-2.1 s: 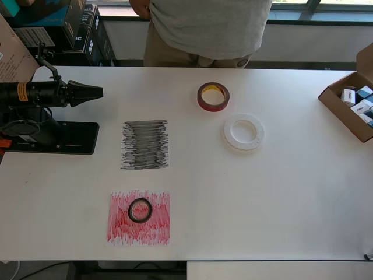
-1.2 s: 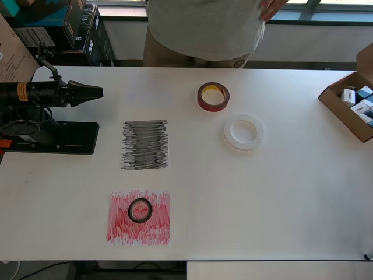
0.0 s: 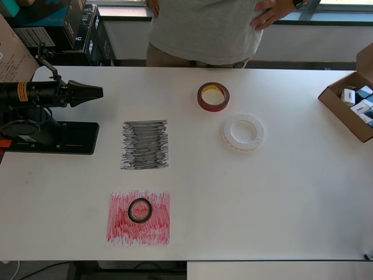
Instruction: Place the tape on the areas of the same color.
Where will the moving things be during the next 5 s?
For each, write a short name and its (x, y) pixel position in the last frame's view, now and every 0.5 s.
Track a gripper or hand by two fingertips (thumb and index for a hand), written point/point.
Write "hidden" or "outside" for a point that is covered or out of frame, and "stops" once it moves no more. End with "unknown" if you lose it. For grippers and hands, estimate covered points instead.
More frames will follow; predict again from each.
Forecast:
robot's right gripper: (102, 92)/(102, 92) (102, 92)/(102, 92) (94, 65)/(94, 65) (122, 29)/(123, 29) (169, 26)/(169, 26) (193, 38)/(193, 38) (193, 70)/(193, 70) (191, 86)/(191, 86) (192, 91)/(192, 91) (195, 112)/(195, 112) (229, 120)/(229, 122)

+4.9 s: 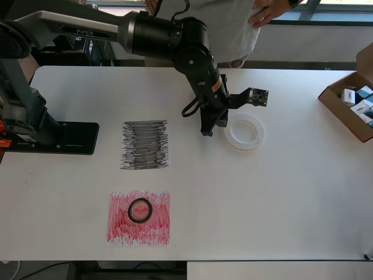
white tape roll: (244, 132) (244, 132) (244, 132) (244, 132) (244, 132) (243, 130) (240, 128) (233, 120) (211, 86) (163, 69) (140, 93)
hand on the right: (253, 8)/(248, 22) (252, 8)/(247, 22) (252, 8)/(247, 23) (252, 9)/(247, 23) (253, 9)/(248, 23) (253, 9)/(249, 23) (253, 9)/(248, 23) (253, 8)/(248, 22) (253, 6)/(249, 20) (254, 3)/(249, 17) (237, 2)/(241, 8)
robot's right gripper: (222, 120)/(222, 121) (246, 122)/(244, 131) (239, 132)/(237, 141) (235, 134)/(232, 143) (234, 135)/(231, 144) (233, 134)/(230, 143) (232, 136)/(230, 140) (232, 133)/(231, 137) (211, 95)/(211, 99) (170, 76)/(173, 79) (149, 98)/(152, 100)

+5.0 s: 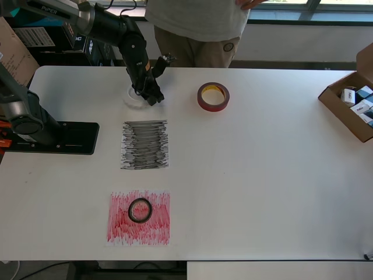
white tape roll: (140, 93) (145, 93) (141, 84) (145, 82) (146, 86) (147, 90) (147, 108) (148, 128) (147, 145) stops
hand on the left: outside outside (159, 17)/(156, 24) (173, 43)/(168, 50) (169, 46)/(163, 54) (166, 50)/(157, 59) (165, 74)/(156, 83) (164, 104)/(156, 113) (163, 129)/(155, 138) (170, 44)/(167, 47) (165, 30)/(163, 34)
hand on the right: (237, 2)/(241, 8) (246, 1)/(247, 3) (254, 3)/(258, 9) (259, 5)/(262, 12) (258, 7)/(261, 14) (257, 8)/(261, 16) outside outside outside (270, 4)/(272, 9) (259, 8)/(263, 15)
robot's right gripper: (149, 98)/(152, 100) (153, 98)/(156, 100) (151, 89)/(154, 91) (154, 88)/(157, 90) (156, 92)/(159, 95) (153, 90)/(160, 96) (158, 85)/(165, 93) (154, 137)/(156, 149) (123, 218)/(120, 232) (120, 220)/(118, 232) (142, 201)/(143, 212)

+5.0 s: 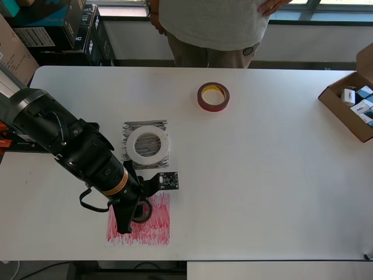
hand on the right: (259, 8)/(263, 15) (259, 8)/(262, 15) (259, 8)/(263, 15) (262, 5)/(259, 14) (267, 5)/(261, 17) stops
robot's right gripper: (142, 201)/(143, 212) (148, 188)/(149, 198) (159, 148)/(160, 157) (148, 134)/(150, 142) (144, 136)/(146, 144) (144, 141)/(146, 149) (144, 147)/(145, 155) (149, 151)/(151, 159) (157, 156)/(160, 163) (148, 152)/(151, 159) (145, 151)/(148, 158)

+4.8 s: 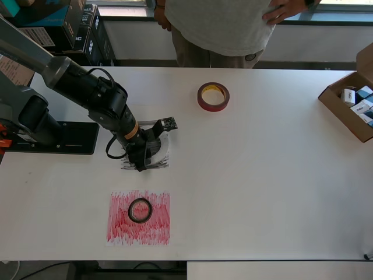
white tape roll: (147, 145) (147, 145) (147, 145) (144, 146) (142, 148) (142, 151) stops
hand on the right: (269, 5)/(262, 17) (268, 5)/(261, 17) (267, 5)/(260, 17) (266, 4)/(259, 17) (265, 4)/(258, 17) (264, 4)/(258, 17) (264, 4)/(258, 17) (264, 4)/(258, 17) (263, 4)/(257, 17) stops
robot's right gripper: (145, 151)/(148, 158) (144, 152)/(147, 159) (143, 154)/(146, 161) (143, 156)/(145, 163) (144, 158)/(145, 161) (151, 159)/(151, 161) (149, 159)/(151, 167) (144, 158)/(146, 166) (142, 159)/(144, 167) (142, 159)/(144, 167) (145, 163)/(145, 164)

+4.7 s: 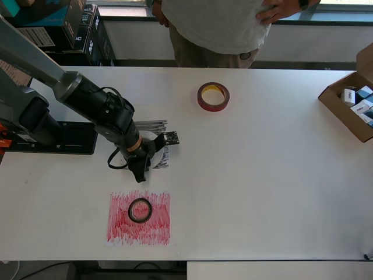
white tape roll: (142, 151) (145, 156) (147, 160) (147, 160) (147, 160) (147, 160) (146, 160) (145, 160) (144, 161) (144, 155) (159, 136)
hand on the right: (262, 4)/(256, 17) (260, 3)/(253, 16) (257, 2)/(251, 15) (255, 2)/(250, 16) (255, 2)/(249, 16) (254, 2)/(249, 16) (255, 2)/(249, 16) (255, 2)/(249, 16) (254, 2)/(249, 16) (253, 2)/(247, 15) (249, 1)/(245, 14)
robot's right gripper: (144, 161)/(145, 166) (145, 163)/(145, 164) (150, 160)/(150, 160) (145, 163)/(145, 168) (142, 168)/(143, 179) (141, 166)/(143, 177) (140, 169)/(140, 180) (142, 169)/(142, 180) (141, 171)/(141, 177) (142, 171)/(142, 176) (157, 154)/(157, 159)

